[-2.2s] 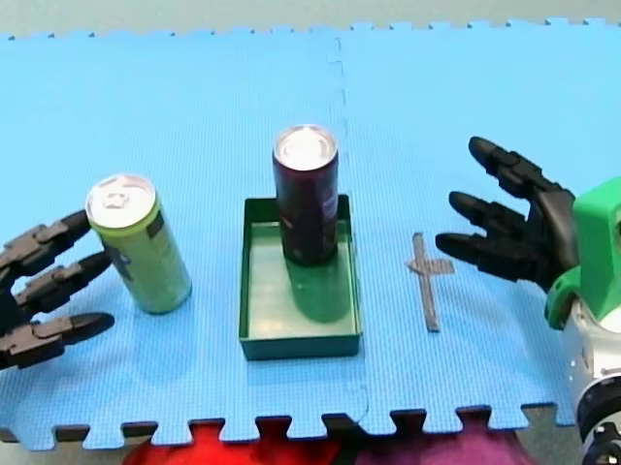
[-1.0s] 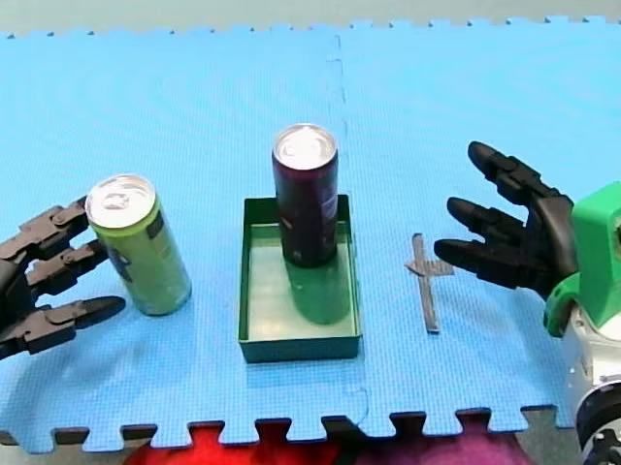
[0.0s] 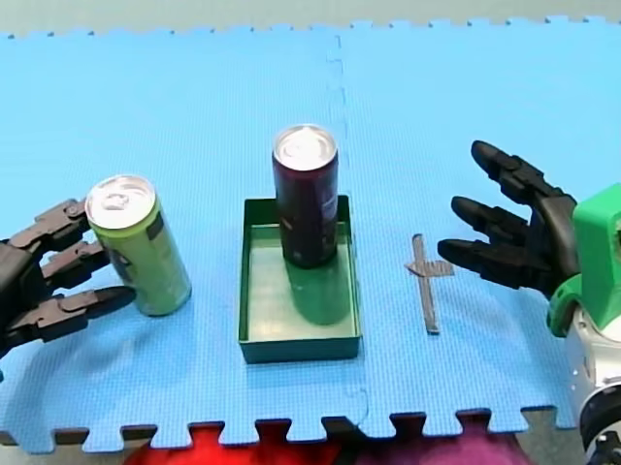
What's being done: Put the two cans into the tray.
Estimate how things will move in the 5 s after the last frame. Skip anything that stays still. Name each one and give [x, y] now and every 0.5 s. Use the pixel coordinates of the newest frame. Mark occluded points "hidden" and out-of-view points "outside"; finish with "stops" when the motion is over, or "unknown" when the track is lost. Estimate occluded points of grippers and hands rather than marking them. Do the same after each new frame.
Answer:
robot's left hand: [125, 254] [128, 248] [133, 244] [139, 238] [144, 234] [145, 240] [138, 273] [130, 285] [134, 273] [142, 267] [150, 269]
robot's right hand: [443, 220] [444, 219] [443, 219] [445, 218] [446, 218] [448, 215] [452, 213] [457, 211] [461, 213] stops

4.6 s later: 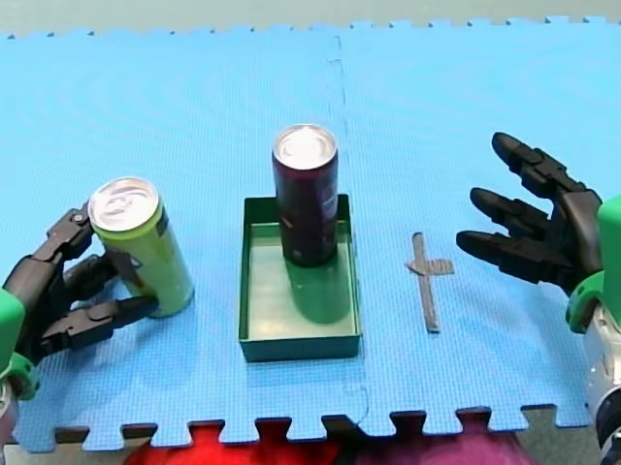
green drink can: [141, 247] [141, 247] [141, 247] [141, 247] [142, 247] [143, 247] [147, 248] [150, 246] [152, 235] [149, 231] [163, 228]
robot's left hand: [142, 266] [151, 270] [158, 269] [159, 263] [164, 255] [167, 253] [171, 253] [174, 248] [163, 225] [157, 224] [159, 220]
robot's right hand: [462, 213] [464, 212] [465, 213] [465, 213] [466, 212] [467, 211] [469, 211] [470, 210] [471, 210] [472, 206] [465, 208]

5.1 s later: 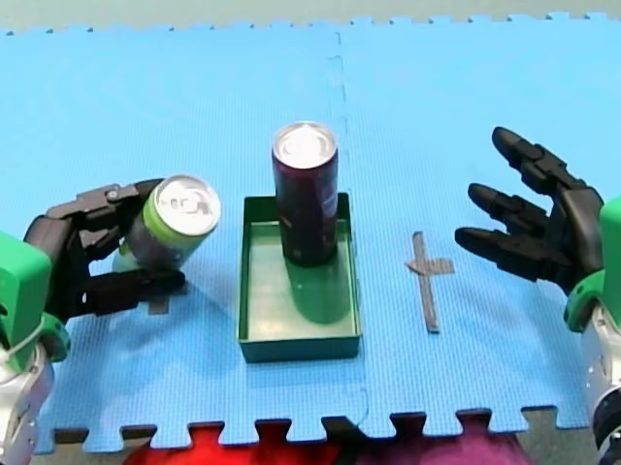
green drink can: [168, 227] [168, 216] [157, 192] [154, 188] [163, 188] [214, 203] [243, 211] [255, 212] [264, 215] stops
robot's left hand: [162, 222] [165, 214] [154, 189] [162, 178] [174, 181] [200, 191] [260, 204] [273, 205] [282, 206] [279, 211] [274, 209]
robot's right hand: [463, 209] [458, 213] [462, 221] [461, 221] [461, 219] [458, 220] [454, 220] [453, 220] [454, 218] [455, 217] [461, 212]

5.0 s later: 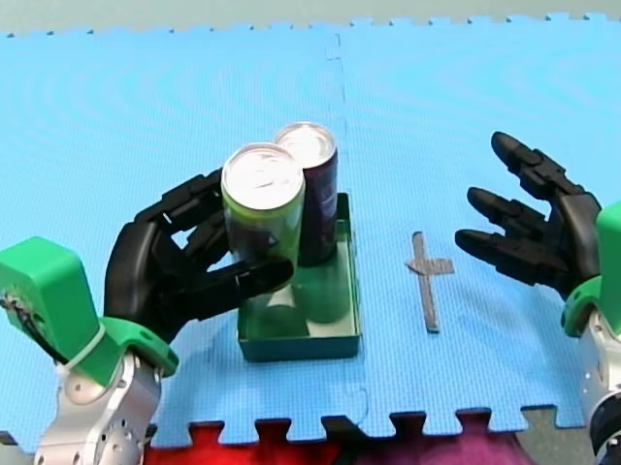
green drink can: [264, 217] [268, 221] [279, 230] [300, 242] [304, 245] [300, 251] [294, 252] [294, 253] [301, 257] [308, 267] [308, 267]
robot's left hand: [274, 209] [272, 213] [294, 220] [310, 233] [315, 235] [310, 239] [299, 244] [298, 246] [307, 250] [314, 262] [316, 264]

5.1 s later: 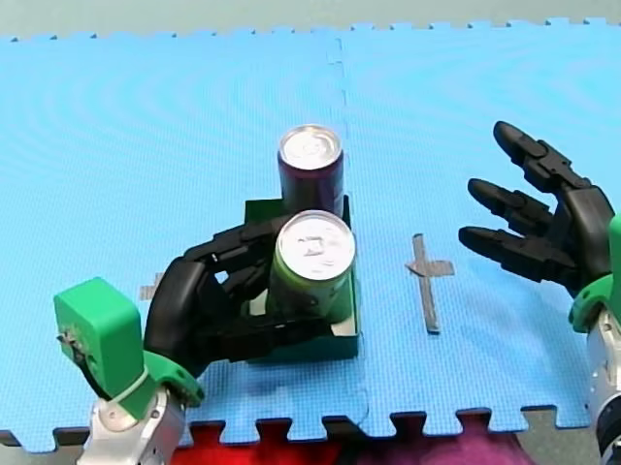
green drink can: [309, 267] [309, 269] [309, 269] [305, 268] [304, 268] [299, 267] [295, 265] [294, 266] [290, 265] [287, 267] [288, 277]
robot's left hand: [316, 263] [314, 263] [309, 264] [302, 263] [302, 263] [303, 263] [298, 256] [298, 259] [295, 255] [293, 255] [283, 264]

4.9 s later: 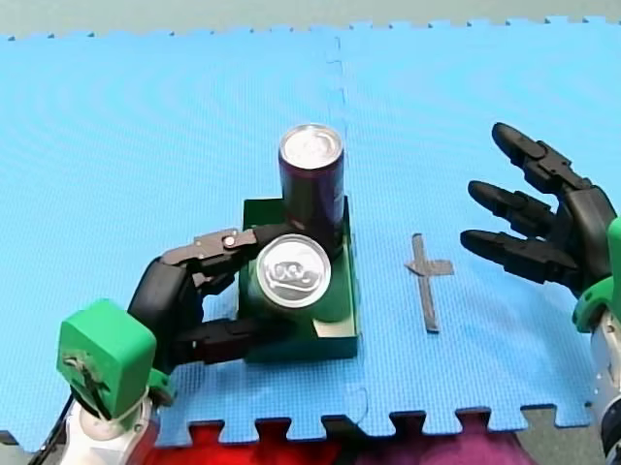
green drink can: [288, 277] [287, 278] [289, 278] [284, 275] [267, 265] [262, 261] [259, 259] [260, 257] [266, 254] stops
robot's left hand: [283, 264] [280, 263] [284, 262] [282, 260] [267, 256] [262, 249] [263, 248] [265, 245] [263, 244] [264, 245] [253, 264]

